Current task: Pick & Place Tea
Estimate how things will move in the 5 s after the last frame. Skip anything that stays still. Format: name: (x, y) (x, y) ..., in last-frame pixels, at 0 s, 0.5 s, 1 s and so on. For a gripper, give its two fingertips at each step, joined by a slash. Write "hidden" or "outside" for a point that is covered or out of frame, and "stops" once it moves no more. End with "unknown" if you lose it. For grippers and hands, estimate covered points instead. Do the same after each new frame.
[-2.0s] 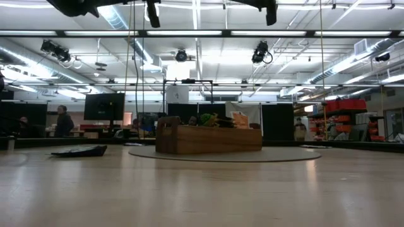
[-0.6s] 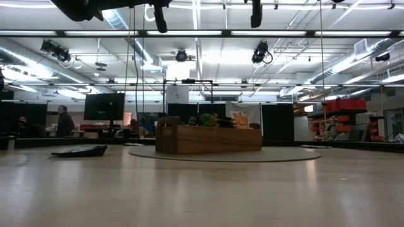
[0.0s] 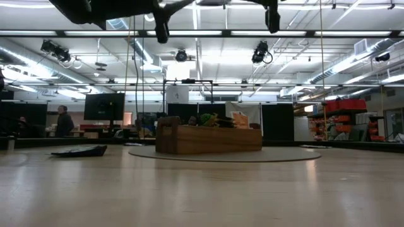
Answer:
grey printed tea packet: (213, 1) (218, 1) (213, 9) (204, 13) (199, 12) (206, 20) (196, 52) (189, 76) (184, 96) (182, 112) (182, 122)
robot's left gripper: outside (191, 13)/outside (193, 16)/outside (196, 19)/outside (192, 8)/(192, 4) (197, 16)/(197, 16) (191, 43)/(191, 43) (169, 66)/(169, 66) (173, 85)/(173, 85) (175, 102)/(175, 102) (175, 112)/(175, 112)
robot's right gripper: outside outside (228, 3)/(228, 3) (213, 10)/(213, 10) (211, 10)/(211, 10) (218, 6)/(219, 16) (243, 14)/(249, 30) (250, 22)/(256, 35) (252, 25)/(258, 38) (254, 28)/(260, 40) (255, 29)/(261, 41)

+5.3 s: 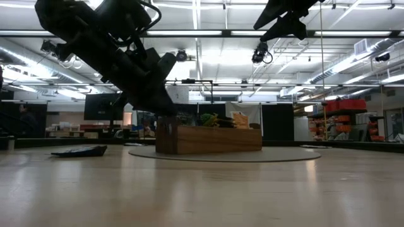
robot's left gripper: (173, 115)/(176, 113) (180, 105)/(189, 98) (183, 69)/(189, 59) (178, 40)/(182, 28) (175, 32)/(179, 20) (173, 25)/(176, 12) stops
robot's right gripper: (255, 29)/(261, 41) (255, 30)/(261, 41) (256, 33)/(263, 44) outside/(245, 9) outside/(229, 0) (266, 60)/(272, 73) (309, 95)/(319, 106) (333, 111)/(346, 120) (335, 124)/(345, 135) (333, 129)/(341, 139) (326, 123)/(334, 133)

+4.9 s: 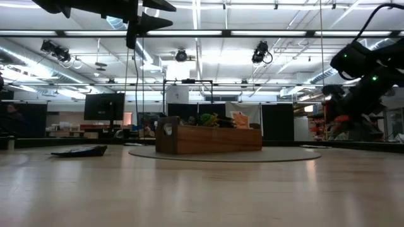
robot's left gripper: (173, 23)/(176, 10) (173, 23)/(176, 10) (173, 23)/(176, 10) (173, 27)/(176, 14) (173, 27)/(176, 15) (173, 27)/(176, 15) (174, 26)/(176, 13) (175, 22)/(177, 9) (175, 21)/(177, 8) (175, 17)/(176, 3) (171, 10)/outside
robot's right gripper: (328, 126)/(335, 136) (323, 125)/(331, 134) (327, 132)/(334, 141) (323, 136)/(330, 144) (320, 135)/(325, 139) (316, 130)/(316, 130) (313, 142)/(313, 142) (317, 140)/(317, 140) (323, 146)/(323, 146) (323, 148)/(323, 148) (315, 154)/(315, 154)

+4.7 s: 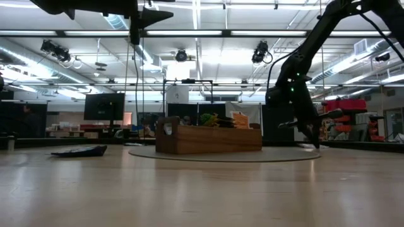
grey printed tea packet: (312, 146) (305, 147) (310, 148) (322, 150) (317, 150) (312, 150) (312, 150) (312, 149) (312, 146) (310, 129) (293, 92)
robot's left gripper: (174, 15)/(175, 1) (171, 8)/outside (171, 8)/outside (171, 6)/outside (171, 5)/outside (171, 5)/outside (171, 5)/outside (171, 5)/outside (171, 6)/outside (171, 13)/outside (171, 17)/(172, 1)
robot's right gripper: (319, 150)/(319, 150) (313, 154)/(313, 154) (315, 154)/(315, 154) (336, 150)/(336, 150) (324, 136)/(324, 136) (314, 134)/(324, 136) (316, 149)/(332, 150) (314, 152)/(326, 152) (317, 152)/(318, 152) (316, 130)/(316, 130) (302, 101)/(302, 101)

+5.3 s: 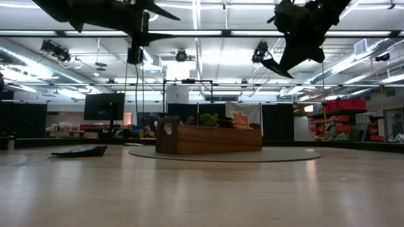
grey printed tea packet: (276, 68) (248, 58) (230, 51) (224, 51) (217, 46) (212, 49) (216, 46) (215, 44) (212, 44) (212, 42) (210, 41)
robot's left gripper: (178, 34)/(180, 19) (194, 38)/(196, 22) (200, 45)/(203, 29) (199, 47)/(203, 31) (199, 44)/(202, 28) (198, 43)/(200, 32) (196, 47)/(198, 38) (195, 46)/(198, 36) (195, 45)/(197, 36) (195, 38)/(195, 37) (193, 45)/(196, 30)
robot's right gripper: (279, 73)/(279, 73) (253, 64)/(253, 64) (233, 50)/(233, 50) (223, 54)/(223, 54) (221, 52)/(221, 52) (215, 59)/(215, 59) (236, 52)/(236, 52) (222, 52)/(222, 52) (216, 46)/(216, 46) (215, 46)/(215, 46) (219, 48)/(219, 48)

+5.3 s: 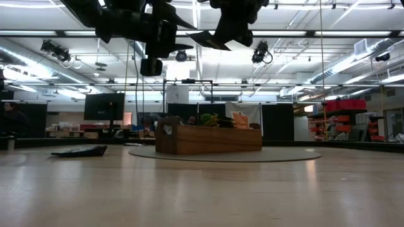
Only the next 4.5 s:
grey printed tea packet: (208, 40) (209, 41) (194, 71) (176, 91) (176, 107) (176, 121) (175, 129) (175, 131) stops
robot's left gripper: (192, 48)/(196, 30) (193, 42)/(193, 42) (179, 66)/(179, 66) (164, 85)/(164, 85) (164, 101)/(164, 101) (168, 112)/(168, 112) (167, 117)/(168, 116) (165, 114)/(171, 108) (141, 101)/(143, 93) (89, 106)/(84, 98)
robot's right gripper: (214, 45)/(214, 45) (215, 43)/(215, 44) (229, 35)/(236, 44) (246, 51)/(256, 59) (246, 54)/(257, 61) stops

